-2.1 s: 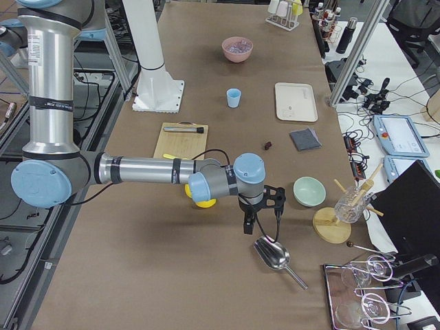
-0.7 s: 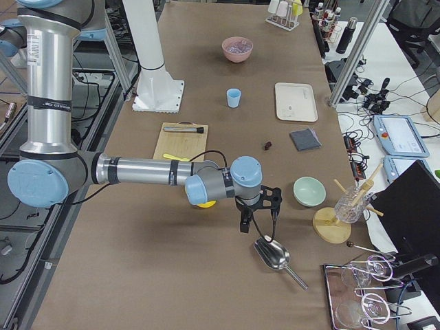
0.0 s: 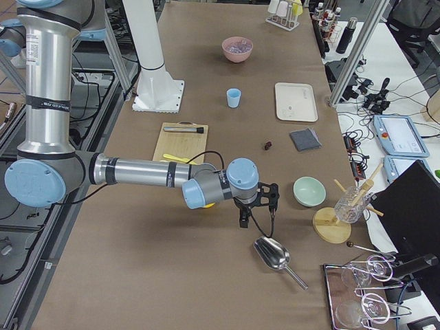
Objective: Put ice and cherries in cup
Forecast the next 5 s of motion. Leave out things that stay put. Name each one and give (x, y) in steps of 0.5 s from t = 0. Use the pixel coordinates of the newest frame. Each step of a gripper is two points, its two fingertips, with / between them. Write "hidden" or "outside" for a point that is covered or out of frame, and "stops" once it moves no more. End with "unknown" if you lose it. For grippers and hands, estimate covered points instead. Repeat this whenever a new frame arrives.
robot's left gripper: outside/(249, 4) (251, 11)/(250, 15) (244, 24)/(244, 29) (238, 36)/(237, 41) (235, 42)/(232, 47) (234, 42)/(230, 47) (232, 45)/(228, 49) (232, 47)/(228, 51) (229, 47)/(228, 48) (232, 43)/(232, 43) (236, 44)/(235, 47)
robot's right gripper: (248, 198)/(246, 221) (244, 192)/(244, 215) (241, 190)/(242, 213) (240, 191)/(241, 214) (239, 191)/(241, 214) (239, 192)/(240, 215) (238, 193)/(239, 216) (237, 193)/(238, 216) stops

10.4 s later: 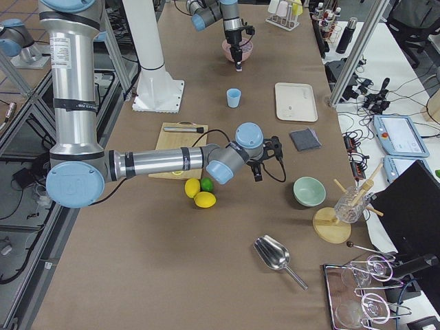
robot's left gripper: (236, 70)/(237, 71) (233, 81)/(234, 82) (232, 86)/(233, 87) (235, 80)/(237, 86) (243, 66)/(241, 72) (246, 51)/(243, 57) (242, 35)/(240, 42) (242, 36)/(240, 43) (247, 40)/(243, 46) (249, 45)/(245, 51) (249, 46)/(244, 51)
robot's right gripper: (253, 154)/(258, 174) (246, 135)/(252, 153) (233, 127)/(240, 145) (227, 128)/(233, 146) (241, 122)/(247, 140) (253, 112)/(258, 129) stops

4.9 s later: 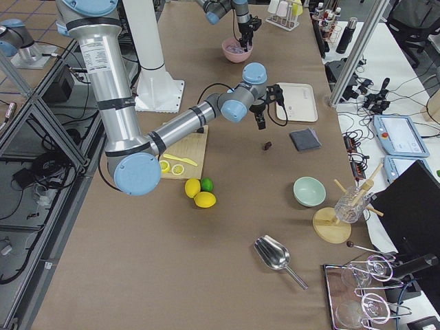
robot's left gripper: (249, 46)/(244, 51) (248, 47)/(245, 52) (247, 48)/(246, 50) (247, 45)/(245, 46) (247, 42)/(246, 44) (244, 58)/(243, 59) (246, 75)/(245, 77) (242, 83)/(241, 85) (234, 84)/(233, 86) (230, 86)/(229, 88) (232, 74)/(229, 82)

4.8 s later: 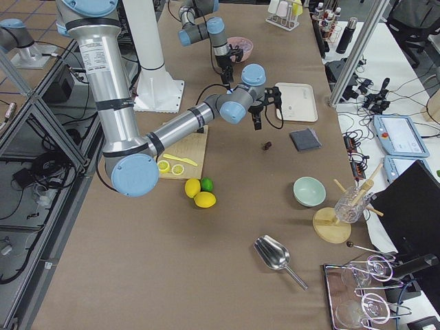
robot's left gripper: (231, 82)/(228, 88) (237, 61)/(233, 68) (238, 43)/(236, 49) (233, 37)/(234, 43) (235, 43)/(237, 49) (236, 46)/(238, 53) (235, 47)/(238, 54) (235, 47)/(238, 53) (234, 43)/(237, 49) (236, 44)/(238, 51) (237, 46)/(239, 53)
robot's right gripper: (254, 111)/(257, 128) (254, 111)/(257, 128) (254, 109)/(258, 126) (254, 106)/(258, 123) (254, 105)/(257, 122) (253, 104)/(257, 121) (253, 103)/(257, 120) (253, 101)/(256, 118) stops

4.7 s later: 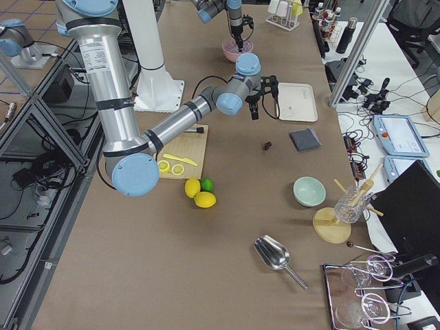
robot's left gripper: (236, 44)/(239, 51) (237, 46)/(239, 53) (238, 47)/(240, 52) (239, 46)/(240, 48) (242, 42)/(242, 44) (245, 48)/(246, 51) (243, 64)/(244, 66) (239, 79)/(239, 82) (233, 86)/(233, 88) (233, 90)/(233, 93) (233, 86)/(233, 94)
robot's right gripper: (252, 100)/(255, 117) (252, 99)/(255, 117) (251, 98)/(254, 115) (251, 96)/(254, 114) (251, 96)/(254, 114) (253, 97)/(256, 115) (258, 106)/(260, 122) (264, 116)/(266, 131) (265, 122)/(267, 137) (264, 126)/(266, 140) (266, 130)/(268, 143)

